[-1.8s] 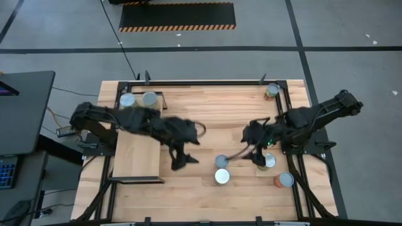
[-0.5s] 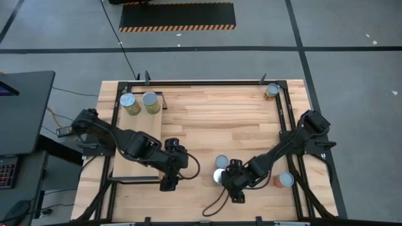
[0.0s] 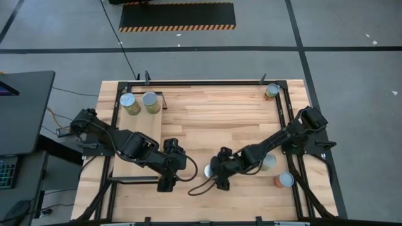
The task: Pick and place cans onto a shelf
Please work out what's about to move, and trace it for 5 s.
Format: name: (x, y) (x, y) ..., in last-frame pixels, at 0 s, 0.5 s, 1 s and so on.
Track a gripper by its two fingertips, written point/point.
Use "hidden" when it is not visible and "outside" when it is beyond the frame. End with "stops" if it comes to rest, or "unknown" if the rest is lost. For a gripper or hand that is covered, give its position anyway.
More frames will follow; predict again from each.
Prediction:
green-labelled can: (212, 172) (207, 161) (207, 161) (207, 161) (207, 161) (206, 161) (206, 162) (206, 162) (206, 162) (202, 158) (194, 150)
robot's left gripper: (183, 160)/(181, 179) (184, 158)/(183, 176) (189, 149)/(187, 168) (204, 146)/(201, 162) (211, 148)/(209, 164) (209, 151)/(207, 166) (209, 154)/(205, 168) (209, 150)/(205, 166) (208, 151)/(204, 167) (210, 152)/(206, 165) (204, 140)/(202, 155)
robot's right gripper: (213, 180)/(215, 164) (203, 167)/(206, 152) (222, 159)/(225, 143) (236, 153)/(242, 138) (241, 156)/(245, 139) (238, 150)/(244, 135) stops

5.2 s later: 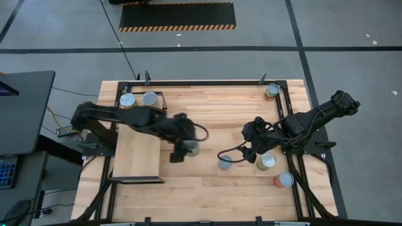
green-labelled can: (191, 148) (170, 140) (148, 133) (127, 126) (127, 127) (127, 130) stops
robot's left gripper: (192, 136)/(191, 151) (152, 121)/(153, 136) (133, 117)/(134, 132) (126, 119)/(126, 133) (126, 118)/(127, 134) (126, 119)/(126, 136) (125, 122)/(125, 138) (125, 123)/(124, 138) (125, 122)/(125, 139) (124, 119)/(124, 137) (148, 108)/(149, 127)
robot's right gripper: (236, 149)/(242, 134) (228, 143)/(234, 128) (220, 126)/(229, 115) (219, 127)/(228, 117) (219, 129)/(228, 119) (219, 130)/(228, 120) (219, 130)/(228, 120) (218, 131)/(226, 121) (219, 134)/(226, 123) stops

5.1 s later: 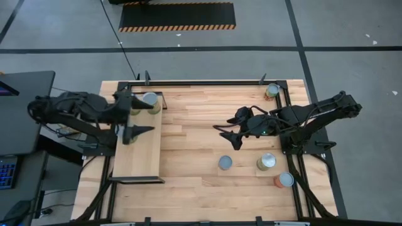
green-labelled can: (266, 162) (266, 162) (266, 162) (266, 162) (266, 163) (257, 157) (235, 138) (213, 135) (206, 137) (204, 138) (202, 140)
robot's left gripper: (155, 108)/(155, 127) (176, 90)/(182, 107) (181, 82)/(190, 97) (182, 81)/(189, 98) (182, 81)/(189, 98) (180, 81)/(187, 98) (176, 77)/(184, 94) (168, 75)/(175, 93) (164, 72)/(172, 90) (163, 84)/(169, 100) (164, 92)/(169, 109)
robot's right gripper: (220, 134)/(227, 122) (249, 120)/(263, 114) (255, 149)/(268, 140) (259, 162)/(271, 149) (259, 168)/(271, 158) (259, 169)/(270, 162) (233, 140)/(245, 135) (205, 138)/(215, 131) (198, 138)/(209, 129) (215, 131)/(225, 119) (206, 138)/(217, 128)

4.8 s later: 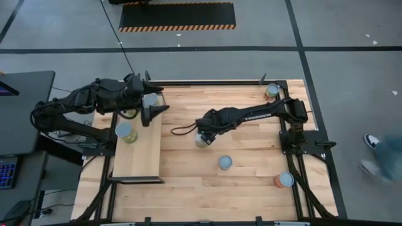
green-labelled can: (202, 139) (201, 140) (199, 141) (197, 142) (197, 142) hidden hidden hidden (179, 149) (172, 146) (170, 145)
robot's left gripper: (164, 89)/(170, 106) (163, 101)/(167, 119) (183, 122)/(184, 140) (195, 128)/(198, 144) (197, 127)/(198, 144) (196, 131)/(197, 147) (199, 132)/(200, 148) (197, 139)/(198, 151) (200, 139)/(201, 147) (206, 132)/(207, 141) (207, 132)/(210, 140)
robot's right gripper: (210, 134)/(221, 124) (213, 135)/(224, 124) (233, 116)/(245, 106) (232, 119)/(243, 108) (228, 126)/(239, 114) (228, 129)/(239, 116) (227, 129)/(239, 116) (230, 127)/(240, 113) (232, 125)/(243, 112) (238, 129)/(246, 114) (240, 135)/(245, 121)

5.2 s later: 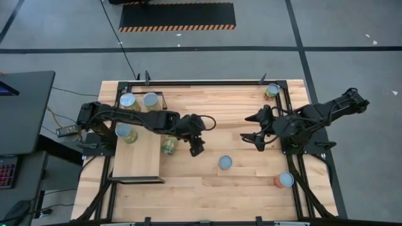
green-labelled can: (170, 145) (174, 146) (181, 148) (187, 150) (189, 151) (188, 151) (186, 151) (182, 152) (180, 150) (181, 151) (192, 146)
robot's left gripper: (201, 135)/(204, 143) (187, 141)/(197, 148) (182, 138)/(194, 144) (182, 138)/(196, 143) (187, 139)/(201, 143) (188, 139)/(202, 144) (190, 144)/(202, 150) (189, 140)/(194, 153) (186, 141)/(191, 153) (187, 142)/(192, 154) (199, 135)/(204, 147)

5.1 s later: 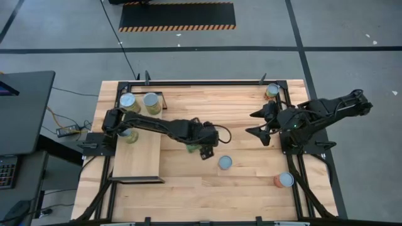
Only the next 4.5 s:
green-labelled can: (195, 145) (202, 123) (194, 115) (181, 110) (150, 113) (147, 121) (147, 122) (152, 126) stops
robot's left gripper: (204, 132)/(210, 144) (208, 112)/(216, 125) (206, 102)/(214, 117) (182, 95)/(191, 108) (149, 101)/(162, 111) (144, 111)/(156, 119) (145, 111)/(157, 118) (150, 116)/(162, 123) stops
robot's right gripper: (246, 130)/(250, 116) (251, 124)/(253, 109) stops

